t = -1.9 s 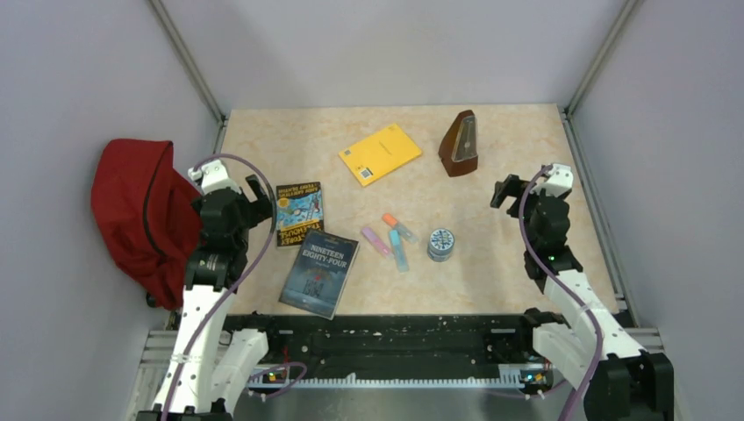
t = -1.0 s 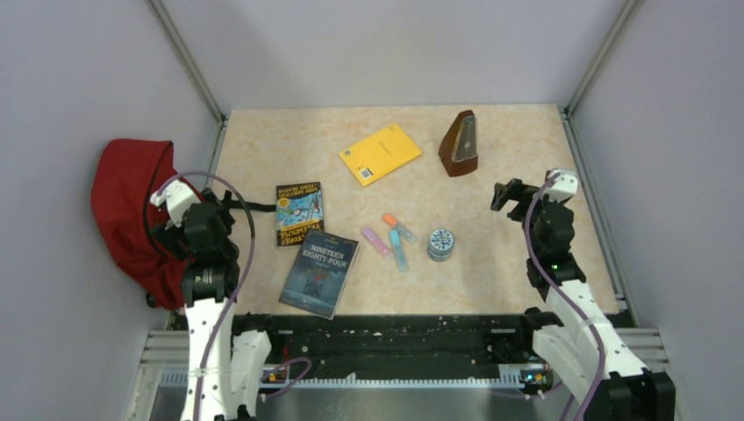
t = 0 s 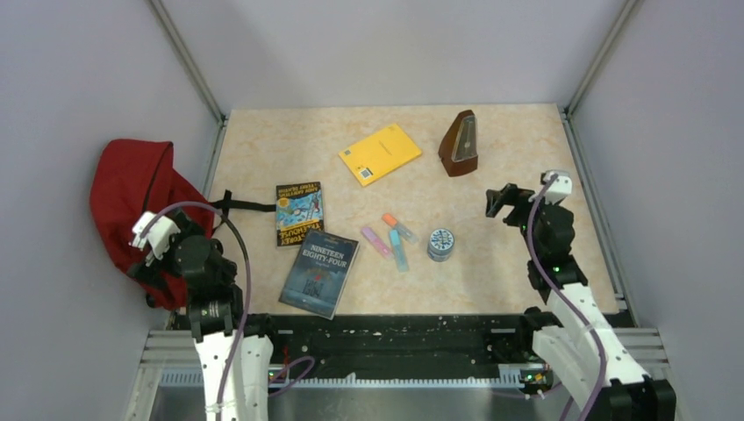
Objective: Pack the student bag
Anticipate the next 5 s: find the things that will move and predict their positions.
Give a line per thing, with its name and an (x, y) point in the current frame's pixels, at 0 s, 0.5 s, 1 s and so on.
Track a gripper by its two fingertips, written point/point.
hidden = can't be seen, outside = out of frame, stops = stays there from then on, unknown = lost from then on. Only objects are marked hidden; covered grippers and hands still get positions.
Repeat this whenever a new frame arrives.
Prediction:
red backpack: (146, 221) (149, 221) (171, 218) (215, 211) (249, 202) (283, 194) (310, 209) (335, 225) (336, 226) (341, 213) (357, 203)
robot's left gripper: (138, 263)/(165, 227) (148, 253)/(164, 233) (164, 234)/(164, 234) (228, 205)/(228, 205) (278, 200)/(278, 200) (281, 167)/(281, 167) (335, 181)/(335, 181) (342, 209)/(342, 209) (344, 213)/(344, 213) (316, 195)/(316, 195) (290, 177)/(316, 190)
robot's right gripper: (490, 190)/(523, 195) (488, 192)/(521, 195) (480, 199)/(509, 200) (475, 206)/(505, 204) (454, 220)/(474, 203) (440, 240)/(452, 213) (411, 235)/(428, 214) (414, 224)/(434, 200) (394, 226)/(412, 196) (408, 195)/(409, 194) (407, 204)/(408, 202)

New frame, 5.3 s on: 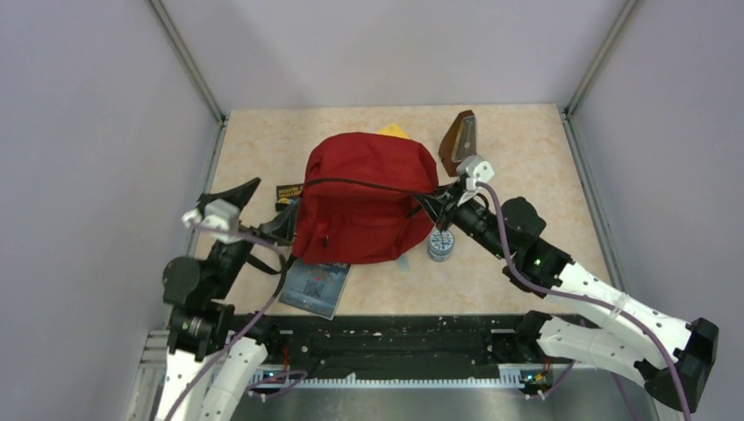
red backpack: (365, 198) (368, 199) (372, 200) (378, 193) (372, 188) (375, 198) (376, 196) (381, 197) (385, 199) stops
robot's left gripper: (263, 178)/(300, 196) (307, 176)/(334, 199) (288, 179)/(317, 212) (351, 190)/(365, 201) (326, 154)/(332, 156) (292, 184)/(322, 187) (335, 208)/(360, 218) (406, 224)/(427, 247) (392, 220)/(415, 239) (386, 222)/(404, 237) (382, 218)/(393, 225)
robot's right gripper: (414, 188)/(415, 187) (431, 165)/(432, 165) (425, 154)/(427, 154) (430, 143)/(433, 142) (416, 175)/(417, 174) (405, 190)/(406, 190) (406, 184)/(408, 183) (417, 183)/(419, 183) (421, 191)/(422, 190) (422, 193)/(423, 192) (420, 199)/(422, 198)

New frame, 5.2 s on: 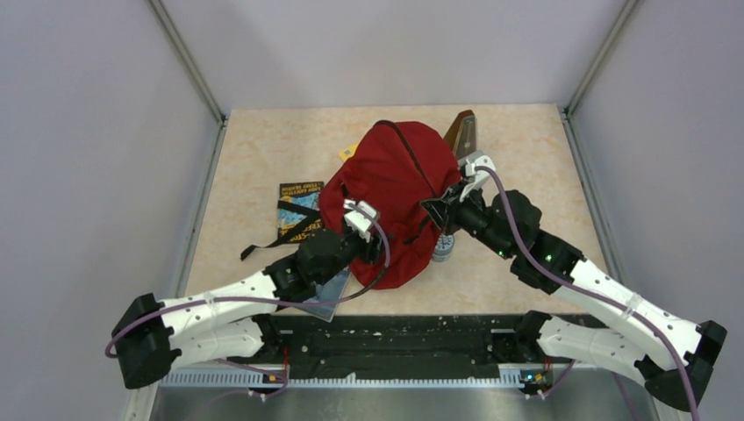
red backpack: (391, 202) (391, 203) (390, 204) (389, 204) (388, 204) (388, 204) (390, 204) (396, 209) (412, 216) stops
robot's left gripper: (379, 223)/(394, 235) (393, 238)/(405, 254) (399, 240)/(410, 257) (400, 237)/(414, 257) (400, 228)/(413, 246) (401, 231)/(414, 248) (407, 238)/(408, 238) (401, 229)/(401, 229) (401, 245)/(414, 259) (359, 236)/(381, 240) (333, 259)/(355, 259)
robot's right gripper: (421, 199)/(423, 199) (423, 201)/(424, 200) (422, 201)/(424, 200) (418, 203)/(420, 202) (416, 205)/(417, 204) (414, 205)/(416, 205) (415, 205)/(416, 204) (422, 212)/(424, 212) (446, 222)/(464, 218) (463, 221)/(492, 215) (423, 250)/(442, 235)

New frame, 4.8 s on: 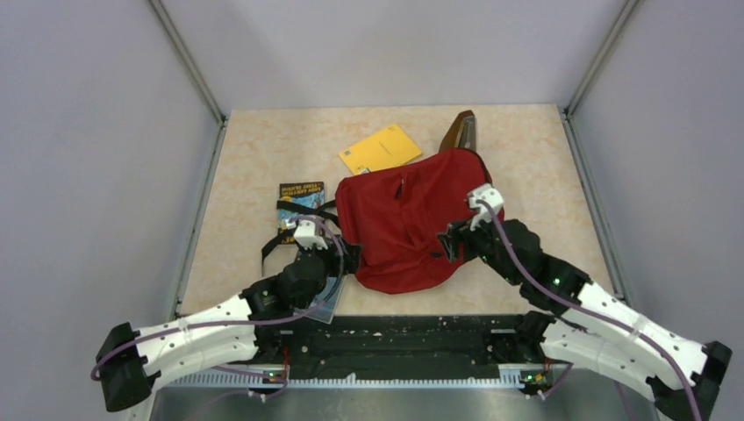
red backpack: (416, 220) (416, 220) (416, 220) (416, 220) (417, 220) (417, 221) (409, 213) (380, 201) (358, 210) (363, 222) (365, 223)
robot's left gripper: (338, 245)/(361, 245) (337, 263)/(358, 262) (344, 258)/(363, 257) (347, 263)/(365, 262) (358, 261)/(368, 261) (360, 259)/(366, 259) (362, 238)/(362, 238) (300, 192)/(300, 192) (263, 205)/(289, 196) (360, 208)/(389, 226) (414, 227)/(431, 254)
robot's right gripper: (438, 232)/(460, 221) (419, 251)/(435, 238) (420, 254)/(435, 241) (423, 252)/(437, 241) (426, 253)/(437, 243) (429, 251)/(435, 246) (435, 241)/(436, 240) (450, 222)/(451, 221) (449, 209)/(450, 209) (438, 212)/(439, 212) (447, 216)/(448, 216)

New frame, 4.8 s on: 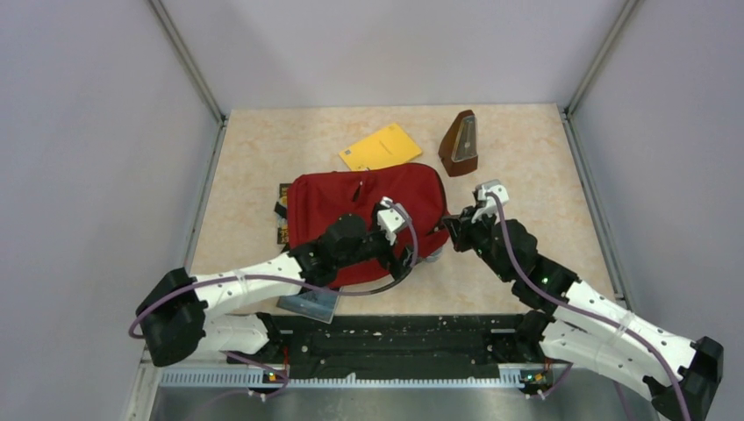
round blue-and-white tin: (430, 245) hidden hidden hidden hidden hidden hidden hidden hidden (401, 285) (401, 286)
robot's left gripper: (404, 230)/(422, 258) (434, 239)/(434, 239) (428, 251)/(428, 251) (411, 264)/(411, 264) (388, 272)/(388, 272) (368, 265)/(389, 280) (386, 237)/(412, 254) (385, 236)/(410, 252) (402, 249)/(416, 261) (389, 235)/(389, 235) (341, 210)/(341, 210)
robot's right gripper: (445, 216)/(446, 216) (452, 218)/(453, 218) (463, 222)/(464, 222) (459, 220)/(460, 219) (456, 221)/(457, 221) (453, 219)/(454, 219) (453, 218)/(454, 218) (454, 218)/(455, 218) (453, 218)/(454, 218) (444, 211)/(445, 210) (432, 186)/(433, 186)

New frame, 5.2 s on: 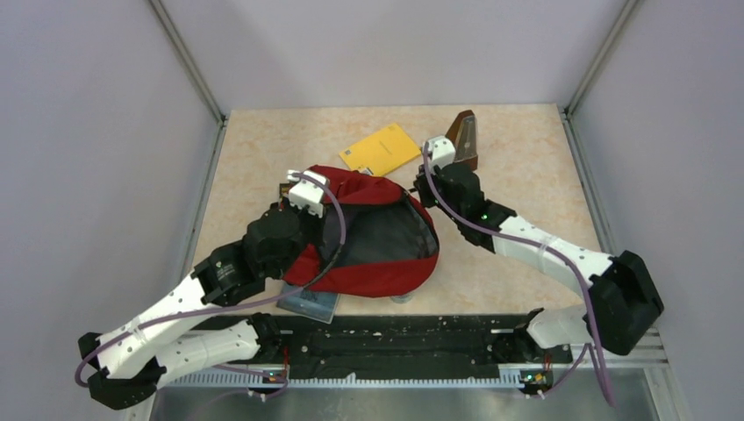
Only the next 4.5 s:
red backpack: (358, 234) (320, 230) (312, 230) (314, 234) (316, 235) (298, 235) (262, 240) (259, 241) (256, 234) (252, 233)
robot's left gripper: (326, 205)/(326, 205) (289, 205)/(289, 205) (302, 213)/(302, 213) (313, 219)/(313, 219) (291, 196)/(291, 196) (234, 194)/(234, 194) (190, 203)/(190, 203) (207, 199)/(207, 199) (219, 198)/(219, 198) (228, 196)/(228, 196)
robot's right gripper: (416, 181)/(417, 180) (369, 164)/(369, 163) (351, 159)/(352, 159) (339, 161)/(341, 159) (371, 165)/(398, 151) (394, 192)/(422, 180) (390, 207)/(414, 198) (347, 265)/(359, 247) (324, 268)/(337, 253) (336, 219)/(354, 205)

